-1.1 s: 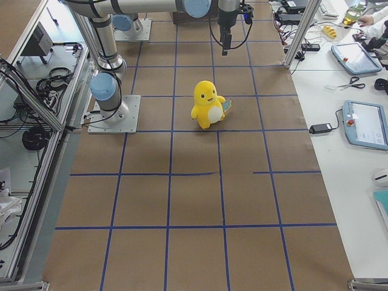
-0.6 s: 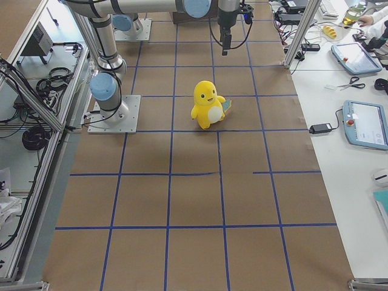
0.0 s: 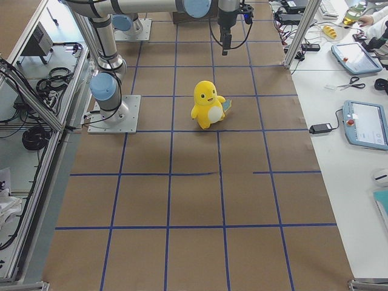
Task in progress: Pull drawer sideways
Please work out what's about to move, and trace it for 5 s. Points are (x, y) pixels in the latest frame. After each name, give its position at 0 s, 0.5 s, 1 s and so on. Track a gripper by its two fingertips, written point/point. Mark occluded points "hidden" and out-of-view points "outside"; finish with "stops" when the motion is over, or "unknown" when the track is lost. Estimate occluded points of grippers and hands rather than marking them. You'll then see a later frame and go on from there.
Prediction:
robot's left gripper: outside outside/(199, 3) outside/(196, 12) outside/(195, 14) outside/(197, 12) outside/(197, 9) outside/(197, 5) outside/(194, 2) outside stops

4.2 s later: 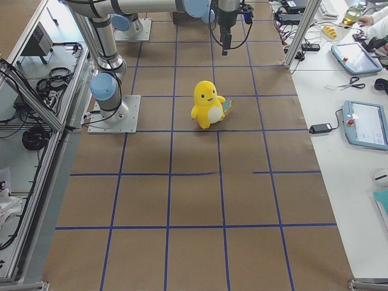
robot's left gripper: outside outside outside outside outside/(198, 1) outside/(200, 3) (203, 3)/(201, 7) (203, 6)/(202, 9) (203, 7)/(202, 10) (205, 3)/(201, 13) (205, 4)/(201, 18)

